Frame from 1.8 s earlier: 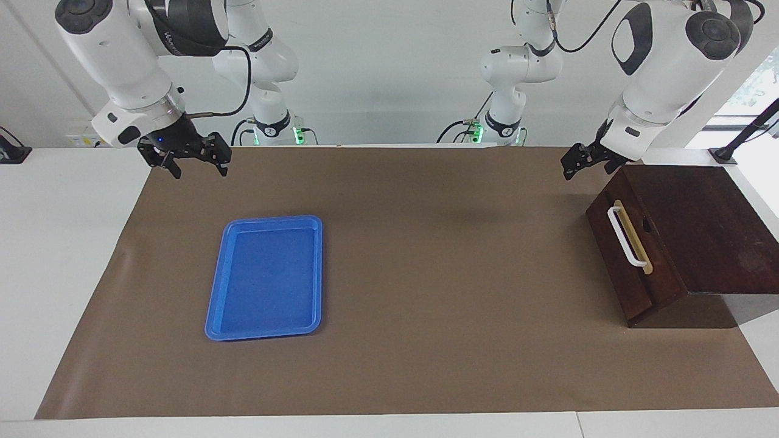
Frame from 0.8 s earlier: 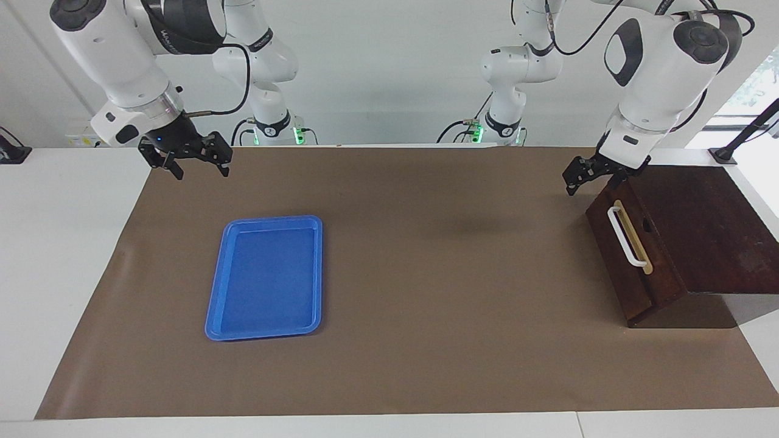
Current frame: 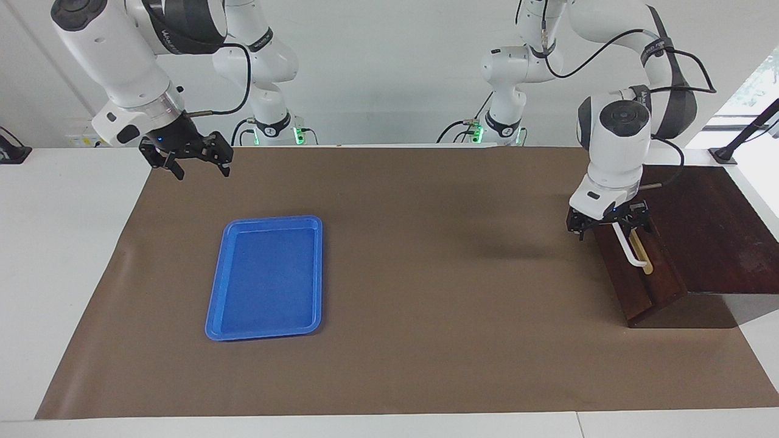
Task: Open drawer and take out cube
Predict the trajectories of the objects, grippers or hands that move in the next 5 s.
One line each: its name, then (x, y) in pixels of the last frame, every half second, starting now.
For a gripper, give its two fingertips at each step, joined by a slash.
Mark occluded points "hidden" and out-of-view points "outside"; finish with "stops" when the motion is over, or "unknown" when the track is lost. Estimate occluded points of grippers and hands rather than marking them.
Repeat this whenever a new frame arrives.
wooden drawer with white handle: (677, 242) (676, 242) (651, 243) (626, 244) (610, 246) stops
yellow cube: hidden hidden hidden (621, 236) (599, 237) (599, 238) (598, 238) (600, 238) (601, 239) (545, 226) (494, 227)
robot's left gripper: (585, 236)/(628, 232) (601, 245)/(643, 242) (588, 248)/(628, 245) (523, 255)/(559, 249) (517, 253)/(553, 245) (576, 243)/(608, 226) (609, 249)/(631, 230) (597, 248)/(617, 232) (604, 242)/(617, 232) (552, 234)/(555, 217) (485, 235)/(482, 218)
robot's right gripper: (183, 176)/(225, 173) (183, 176)/(225, 173) (183, 176)/(225, 173) (183, 177)/(226, 174) (183, 177)/(226, 174) (181, 178)/(224, 175) (181, 178)/(224, 175) (204, 184)/(242, 185) (273, 188)/(301, 199) (325, 196)/(344, 216) (338, 202)/(352, 225)

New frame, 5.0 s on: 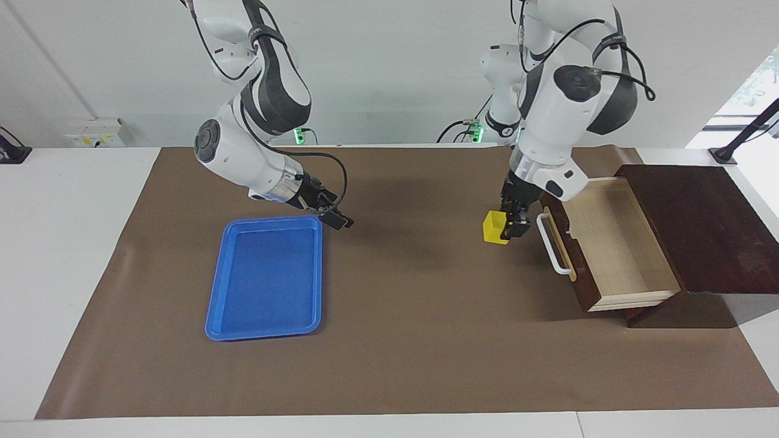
yellow cube: (497, 227) (449, 224) (435, 220) (430, 218) (428, 218) (428, 218) (429, 218) (431, 218) (434, 218) (426, 223) (370, 245)
robot's left gripper: (489, 236)/(486, 218) (450, 231)/(444, 215) (441, 227)/(435, 211) (439, 226)/(433, 210) (439, 226)/(433, 210) (439, 226)/(433, 210) (440, 227)/(434, 211) (442, 227)/(436, 211) (448, 230)/(439, 208) (508, 250)/(496, 220) (571, 257)/(561, 227)
robot's right gripper: (337, 202)/(352, 225) (368, 212)/(382, 238) (388, 215)/(400, 242) (409, 209)/(422, 236) (417, 206)/(429, 234) (418, 207)/(430, 234) (421, 208)/(431, 235) (427, 215)/(433, 233) (430, 215)/(436, 233) (427, 218)/(432, 236) (351, 247)/(352, 267)

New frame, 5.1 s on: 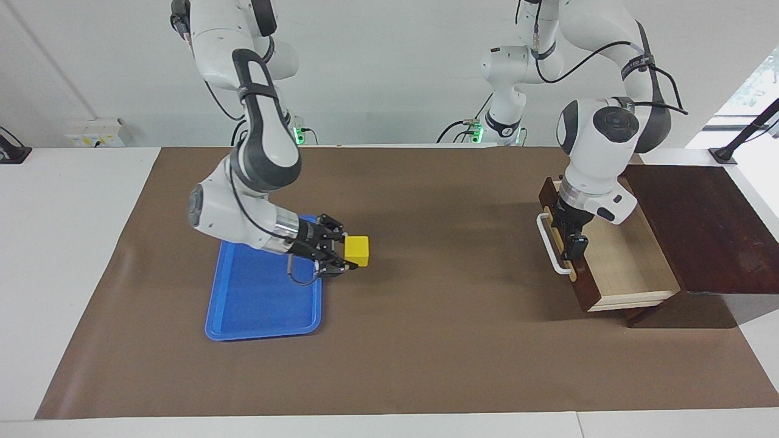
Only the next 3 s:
wooden drawer with white handle: (610, 246) (627, 242) (675, 242) stops
yellow cube: (355, 251) (296, 262) (274, 255) stops
robot's left gripper: (574, 257)/(565, 226) (615, 254)/(608, 223) (644, 251)/(634, 221) (617, 251)/(613, 220) (584, 193)/(607, 172) (565, 181)/(599, 171) (558, 182)/(593, 174)
robot's right gripper: (328, 252)/(328, 273) (284, 256)/(284, 275) (274, 251)/(274, 268) (269, 243)/(271, 271) (246, 228)/(259, 252) (214, 198)/(250, 205) (195, 166)/(239, 163)

